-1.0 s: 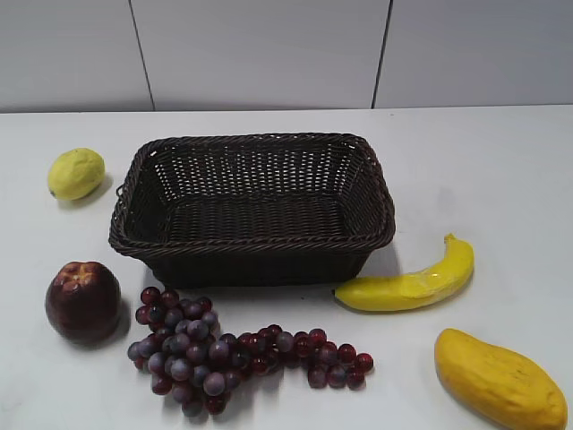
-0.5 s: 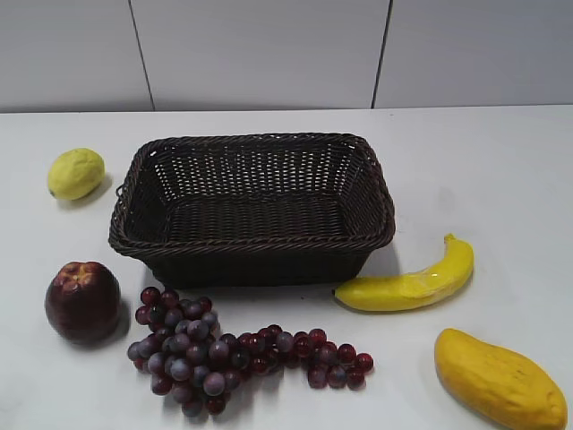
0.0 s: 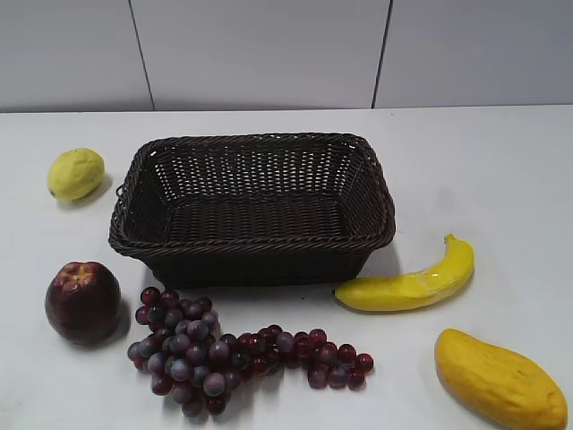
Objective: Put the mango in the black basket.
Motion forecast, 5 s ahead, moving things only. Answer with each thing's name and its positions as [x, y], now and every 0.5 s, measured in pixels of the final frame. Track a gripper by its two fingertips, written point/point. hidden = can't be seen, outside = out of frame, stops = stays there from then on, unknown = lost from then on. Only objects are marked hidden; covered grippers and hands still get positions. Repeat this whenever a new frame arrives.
orange-yellow mango: [500, 380] [500, 380] [500, 380] [500, 380] [501, 380] [503, 377] [501, 313] [462, 118] [364, 96] [287, 149] [245, 187]
robot's right gripper: outside outside [565, 369]/outside [511, 389]/[540, 340] [505, 403]/[528, 350] [495, 418]/[519, 372] [509, 368]/[538, 326] [448, 122]/[491, 90] [354, 105]/[388, 75] [261, 187]/[273, 149] [246, 216]/[260, 180]

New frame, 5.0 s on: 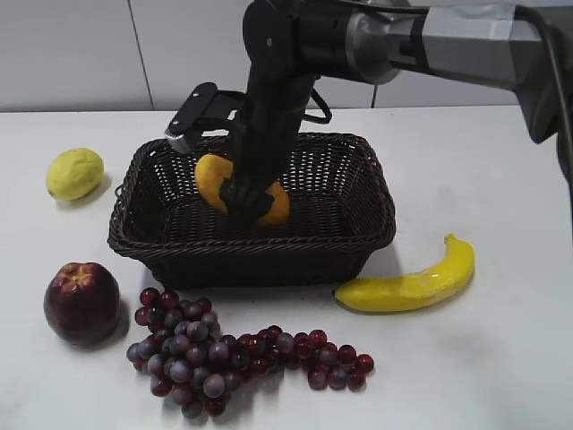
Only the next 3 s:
orange-yellow mango: [242, 190] [233, 207] stops
robot's right gripper: [244, 217]/[258, 181] [248, 206]/[264, 165] [354, 93]/[391, 61] [532, 98]/outside outside outside outside

